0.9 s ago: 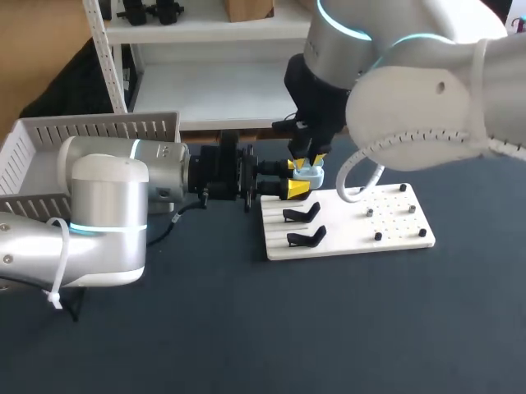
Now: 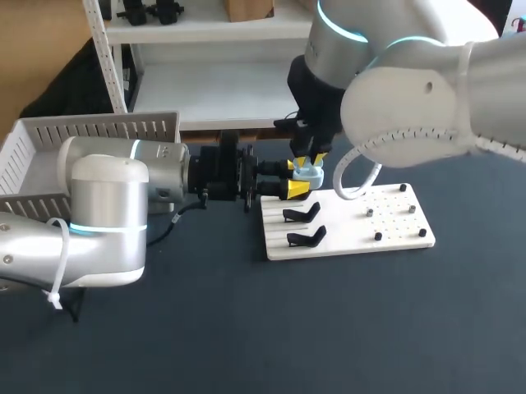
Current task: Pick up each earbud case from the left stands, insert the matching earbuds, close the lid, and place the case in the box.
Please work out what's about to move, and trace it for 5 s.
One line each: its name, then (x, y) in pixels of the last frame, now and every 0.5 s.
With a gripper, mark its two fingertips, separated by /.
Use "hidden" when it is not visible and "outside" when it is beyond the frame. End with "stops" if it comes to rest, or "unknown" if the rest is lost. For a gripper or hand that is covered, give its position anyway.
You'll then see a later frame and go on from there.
light blue earbud case: (308, 173) (308, 173) (308, 173) (308, 173) (308, 173) (308, 173) (308, 173) (308, 173) (308, 175) (292, 164) (241, 134)
robot's left gripper: (308, 174)/(308, 184) (308, 174)/(308, 184) (308, 174)/(308, 184) (308, 174)/(308, 184) (308, 174)/(308, 184) (308, 174)/(308, 184) (308, 174)/(308, 184) (308, 174)/(308, 184) (308, 174)/(308, 184) (304, 169)/(305, 179) (241, 132)/(243, 142)
robot's right gripper: (303, 163)/(312, 161) (303, 163)/(311, 162) (302, 166)/(311, 164) (301, 167)/(310, 165) (300, 170)/(309, 168) (287, 166)/(317, 160) (304, 131)/(354, 132) (314, 143)/(363, 145) (318, 157)/(368, 156) (323, 132)/(372, 133) (338, 138)/(385, 140)

